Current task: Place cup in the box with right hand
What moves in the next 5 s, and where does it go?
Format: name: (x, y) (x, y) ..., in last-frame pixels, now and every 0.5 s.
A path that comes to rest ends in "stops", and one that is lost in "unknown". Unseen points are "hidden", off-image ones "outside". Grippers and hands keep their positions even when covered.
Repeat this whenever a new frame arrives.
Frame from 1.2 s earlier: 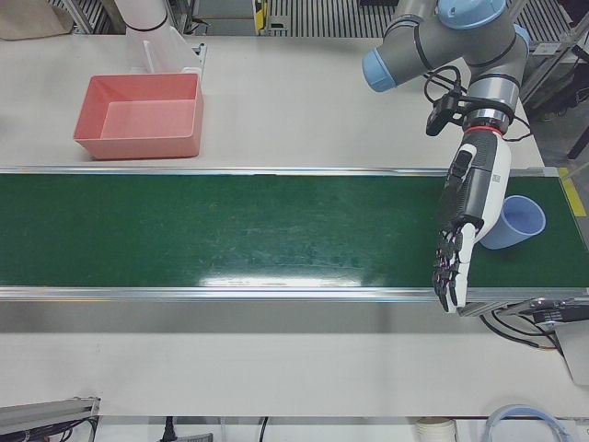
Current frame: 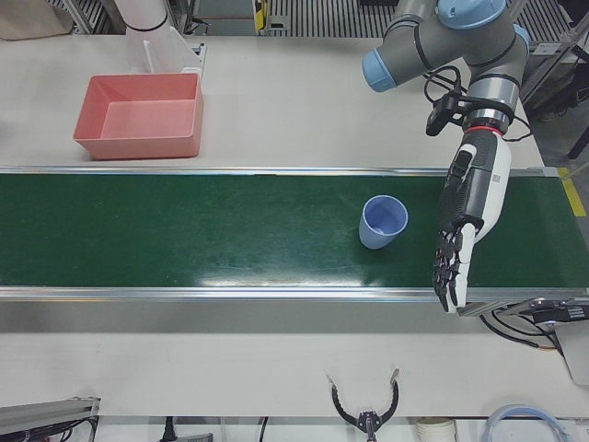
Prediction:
blue plastic cup: (382, 222) (331, 221) (277, 221) (224, 220) (169, 220) (115, 220) (64, 220) (18, 219) hidden hidden hidden

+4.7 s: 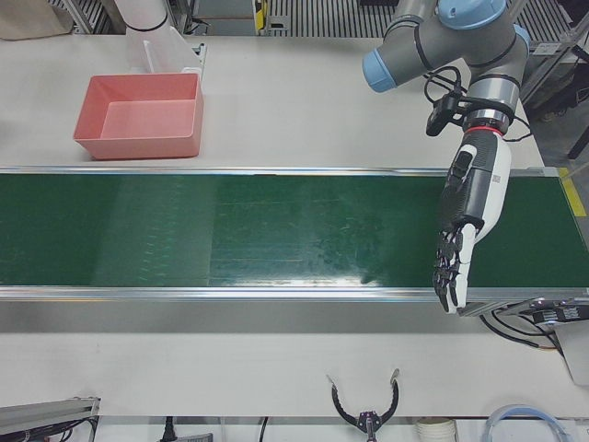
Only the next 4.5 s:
blue plastic cup: hidden hidden hidden hidden hidden hidden hidden hidden (93, 68) (125, 93)

